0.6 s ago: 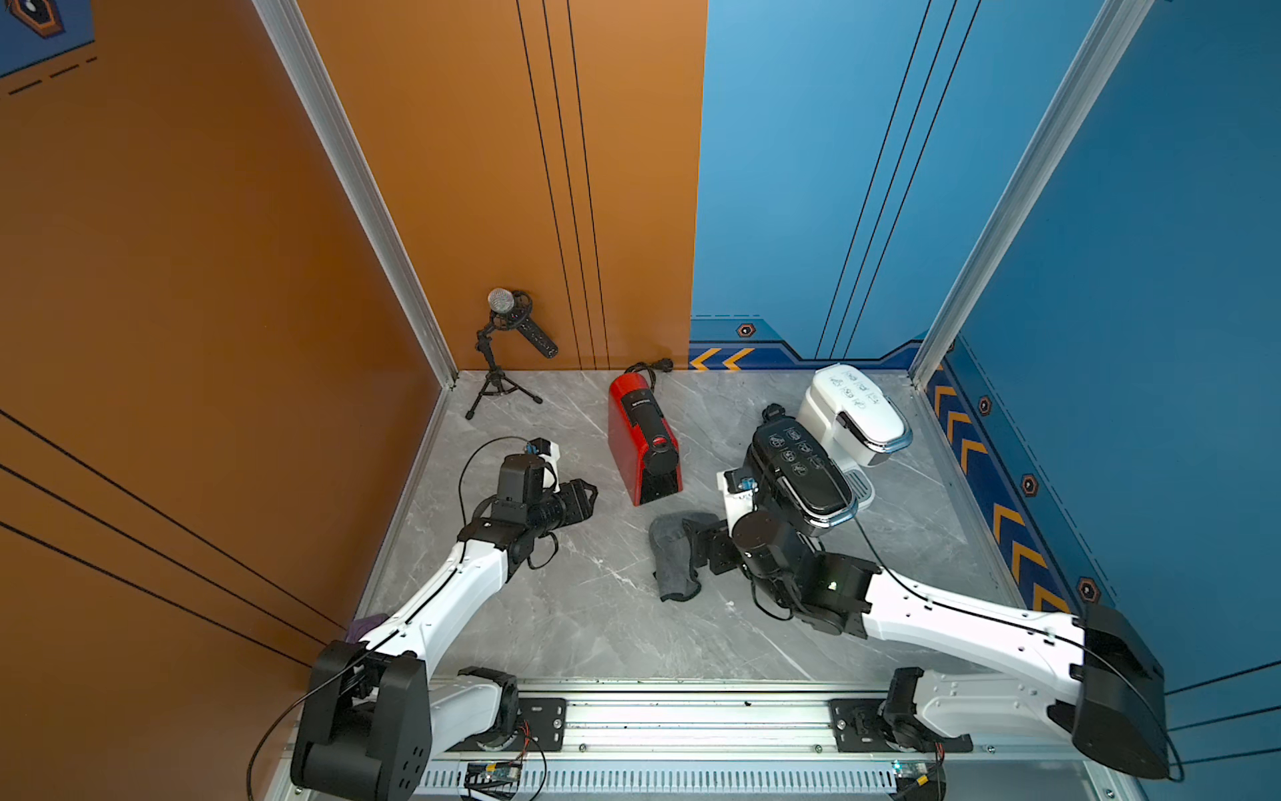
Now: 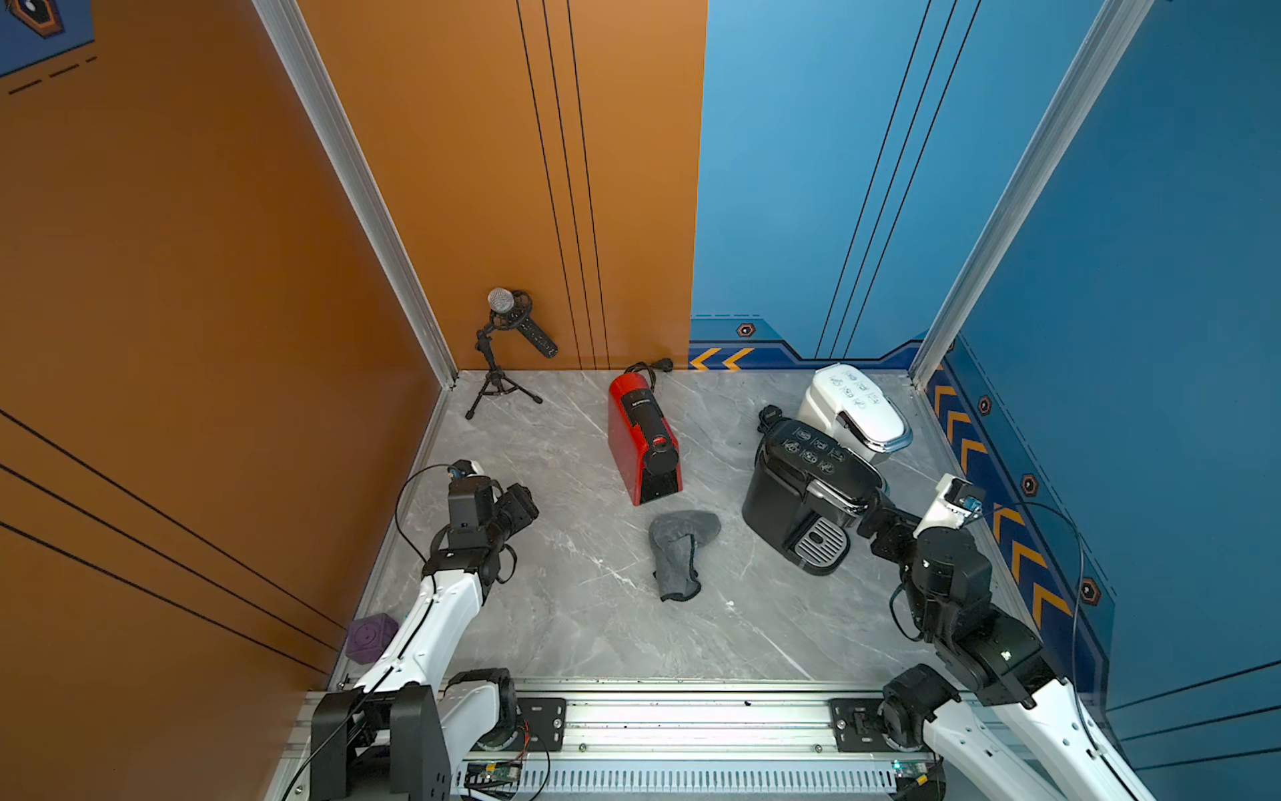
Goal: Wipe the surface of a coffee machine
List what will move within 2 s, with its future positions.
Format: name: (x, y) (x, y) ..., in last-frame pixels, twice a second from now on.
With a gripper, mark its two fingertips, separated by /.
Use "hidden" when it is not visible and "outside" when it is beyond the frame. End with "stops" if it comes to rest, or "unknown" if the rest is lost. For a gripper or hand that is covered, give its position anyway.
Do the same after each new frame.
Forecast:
robot's left gripper: (501, 509)/(528, 492) (474, 508)/(504, 489) (477, 500)/(512, 489) (520, 479)/(558, 482) (511, 484)/(549, 484)
robot's right gripper: (873, 491)/(928, 512) (940, 504)/(989, 547) (890, 500)/(941, 525) (848, 480)/(899, 490) (839, 480)/(889, 488)

